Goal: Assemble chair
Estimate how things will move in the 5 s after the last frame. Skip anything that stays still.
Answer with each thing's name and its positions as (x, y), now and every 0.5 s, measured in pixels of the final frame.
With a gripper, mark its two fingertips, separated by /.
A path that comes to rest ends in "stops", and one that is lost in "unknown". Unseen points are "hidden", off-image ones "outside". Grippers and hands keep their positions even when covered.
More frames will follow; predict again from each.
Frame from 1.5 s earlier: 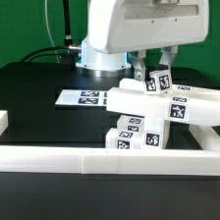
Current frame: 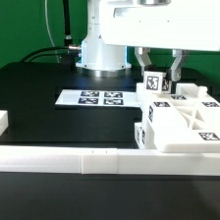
white tagged cube nut: (157, 82) (158, 83) (158, 84) (158, 84) (158, 84) (158, 84) (159, 85) (160, 86) (160, 86) (162, 87) (162, 87)
gripper: (152, 77)/(169, 79) (139, 76)/(181, 79) (136, 77)/(180, 77) (136, 78)/(176, 74) (142, 78)/(170, 73) (146, 79)/(162, 75) (146, 78)/(158, 75) (147, 78)/(165, 78) (148, 78)/(168, 78) (156, 78)/(174, 80) (158, 78)/(175, 80)

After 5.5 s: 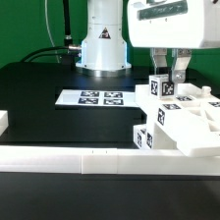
gripper: (164, 79)/(174, 81) (160, 77)/(182, 81) (153, 77)/(190, 80) (143, 77)/(189, 78) (143, 79)/(186, 78) (154, 79)/(173, 78) (156, 78)/(176, 78) (155, 78)/(174, 79) (158, 79)/(173, 80) (162, 79)/(169, 81) (158, 78)/(179, 81)

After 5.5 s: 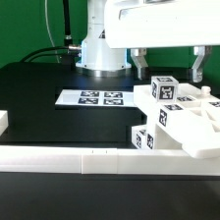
gripper: (148, 79)/(190, 80) (142, 84)/(188, 83) (142, 87)/(186, 85) (154, 87)/(174, 86) (155, 86)/(175, 86) (156, 86)/(173, 87) (160, 86)/(173, 87) (166, 86)/(170, 87) (158, 84)/(178, 88) (146, 86)/(185, 87) (145, 87)/(191, 86)

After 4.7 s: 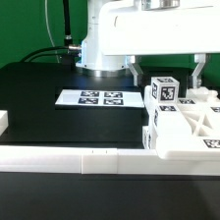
gripper: (145, 86)/(188, 87) (143, 88)/(189, 87) (146, 89)/(183, 87) (154, 88)/(174, 88) (156, 88)/(176, 88) (158, 88)/(174, 89) (162, 88)/(172, 89) (161, 88)/(175, 90) (155, 88)/(189, 90) (147, 89)/(193, 88) (145, 89)/(191, 88)

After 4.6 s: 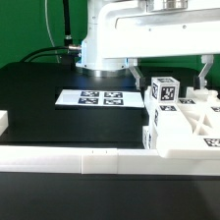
white tagged cube nut: (165, 90) (165, 90) (165, 90) (165, 90) (160, 90) (158, 89) stops
white chair assembly: (185, 123) (185, 123) (185, 123) (185, 123) (182, 124) (180, 123) (180, 121) stops
gripper: (147, 89)/(193, 88) (145, 89)/(190, 88) (148, 89)/(179, 88) (155, 89)/(175, 89) (151, 89)/(171, 90) (147, 89)/(173, 90) (145, 86)/(188, 88) (145, 87)/(188, 89) (170, 66)/(206, 65) (173, 67)/(207, 67) (149, 78)/(181, 77)

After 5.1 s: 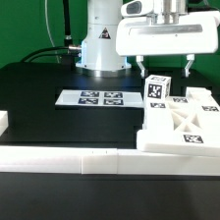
white tagged cube nut: hidden hidden hidden hidden hidden hidden hidden (165, 93) (174, 67) (176, 64) (180, 52)
gripper: (151, 77)/(183, 77) (148, 81)/(179, 81) (143, 83)/(175, 83) (148, 91)/(180, 90) (150, 99)/(181, 99) (144, 105)/(174, 106) (148, 108)/(168, 108) (152, 106)/(165, 106) (167, 68)/(181, 67) (168, 63)/(184, 62) (171, 50)/(189, 48)

